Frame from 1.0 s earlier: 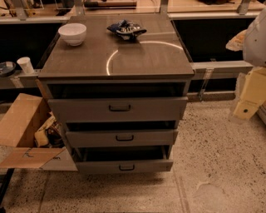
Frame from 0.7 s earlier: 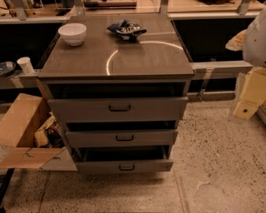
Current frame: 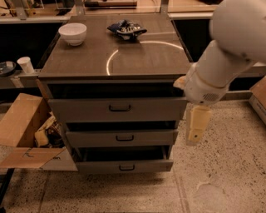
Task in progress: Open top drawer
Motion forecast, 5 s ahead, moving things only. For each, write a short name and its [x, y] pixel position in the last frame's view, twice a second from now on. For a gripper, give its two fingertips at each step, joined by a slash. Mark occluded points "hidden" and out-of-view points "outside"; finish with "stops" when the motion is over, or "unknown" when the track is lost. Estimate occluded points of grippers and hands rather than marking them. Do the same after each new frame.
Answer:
grey drawer with black handle: [118, 102] [118, 102] [118, 102] [118, 102] [118, 102] [118, 102] [118, 102] [118, 102] [118, 102] [117, 107] [117, 111]
robot gripper with yellow fingers: [192, 144]/[174, 84] [178, 152]/[159, 101] [177, 152]/[158, 101] [171, 140]/[155, 92] [168, 133]/[155, 88] [165, 130]/[155, 89] [161, 131]/[153, 92] [157, 127]/[153, 98] [155, 117]/[154, 107] [156, 119]/[155, 113] [157, 124]/[155, 118]

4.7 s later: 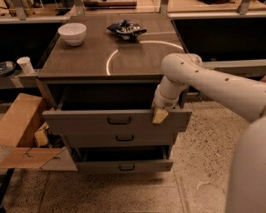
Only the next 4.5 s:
grey drawer with black handle: [117, 109] [117, 112] [117, 112] [117, 111] [117, 112] [117, 115] [117, 122] [116, 128] stops
robot gripper with yellow fingers: [156, 122]/[155, 116] [157, 125]/[156, 119] [157, 127]/[154, 114] [158, 133]/[151, 104] [161, 146]/[150, 106] [163, 155]/[150, 117] [162, 157]/[153, 131] [161, 158]/[156, 145] [163, 162]/[154, 139] [165, 165]/[152, 128]

